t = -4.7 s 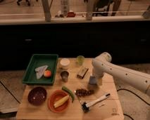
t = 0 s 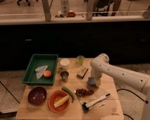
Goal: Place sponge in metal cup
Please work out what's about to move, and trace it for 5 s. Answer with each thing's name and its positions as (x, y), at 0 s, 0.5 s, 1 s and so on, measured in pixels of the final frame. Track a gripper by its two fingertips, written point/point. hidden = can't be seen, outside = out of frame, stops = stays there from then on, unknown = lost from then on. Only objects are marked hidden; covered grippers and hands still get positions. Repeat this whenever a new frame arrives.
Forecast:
blue sponge: (92, 81) (91, 81) (90, 81) (83, 79) (76, 77) (71, 75) (67, 73) (64, 72) (62, 72) stops
robot's right gripper: (96, 84)/(93, 80) (95, 82)/(94, 81) (94, 82)/(93, 81) (86, 79)/(85, 78) (78, 76)/(77, 76) (72, 75)/(71, 75) (69, 73)/(68, 73) (66, 72)/(65, 72) (63, 72)/(62, 72) stops

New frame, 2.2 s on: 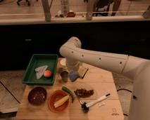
blue sponge: (74, 76) (70, 74) (66, 72) (63, 72) (62, 72) (61, 72) (62, 72) (62, 72) (62, 72) (61, 72) (62, 73)
robot's right gripper: (76, 76)/(75, 75) (71, 74)/(70, 74) (68, 72)/(67, 72) (64, 72)/(63, 71) (63, 73)/(61, 73) (62, 73)/(61, 72) (64, 73)/(62, 72) (69, 74)/(58, 71) (71, 74)/(57, 71) stops

